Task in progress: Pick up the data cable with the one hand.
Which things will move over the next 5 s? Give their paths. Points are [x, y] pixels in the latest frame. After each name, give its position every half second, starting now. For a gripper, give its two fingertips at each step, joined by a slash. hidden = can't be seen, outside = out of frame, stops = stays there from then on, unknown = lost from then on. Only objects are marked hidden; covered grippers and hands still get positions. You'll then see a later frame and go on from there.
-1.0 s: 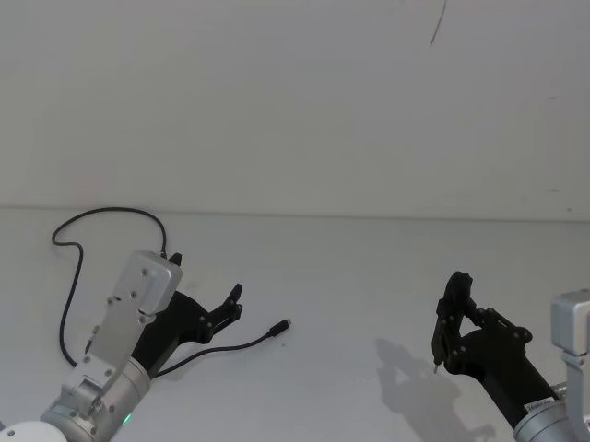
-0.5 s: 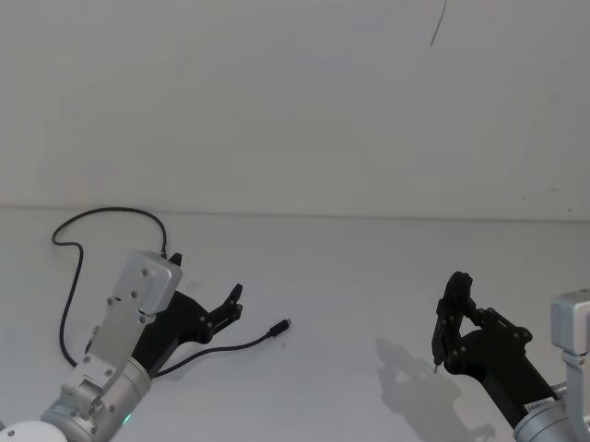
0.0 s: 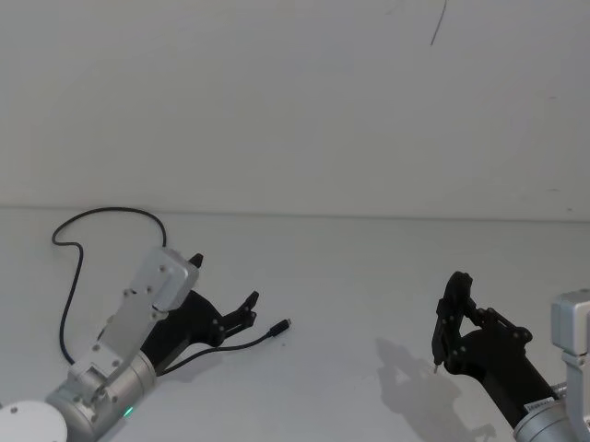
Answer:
black data cable: [70, 299] [70, 299] [70, 299] [70, 299] [70, 299] [70, 299] [78, 297] [91, 293] [104, 290] [117, 304] [119, 318]
left gripper: [201, 255]/[256, 293] [218, 262]/[263, 311] [210, 285]/[242, 334] [208, 301]/[232, 346] [209, 313]/[230, 351] [210, 324]/[228, 356] [220, 327]/[234, 352] [236, 324]/[245, 341] [251, 321]/[255, 330] [266, 347]/[269, 355] [269, 372]/[271, 381]

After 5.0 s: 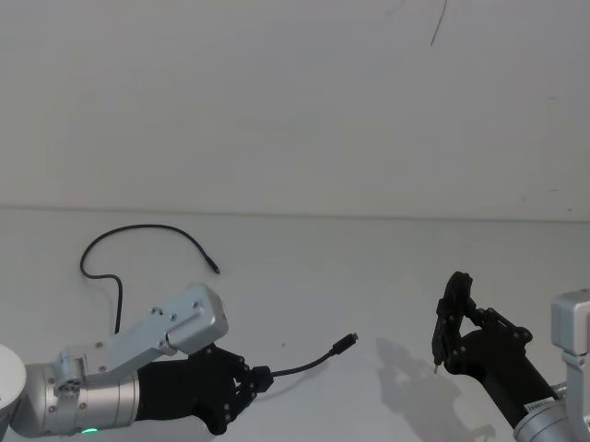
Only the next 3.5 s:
black test pen: [448, 319] [442, 301] [420, 284] [417, 284] [412, 286] [405, 292] stops
right gripper: [442, 302]/[462, 294] [436, 286]/[455, 283] [419, 268]/[437, 267] [417, 271]/[433, 268] [414, 273]/[429, 271] [408, 280]/[423, 277] [406, 280]/[422, 277] [404, 277]/[419, 274]

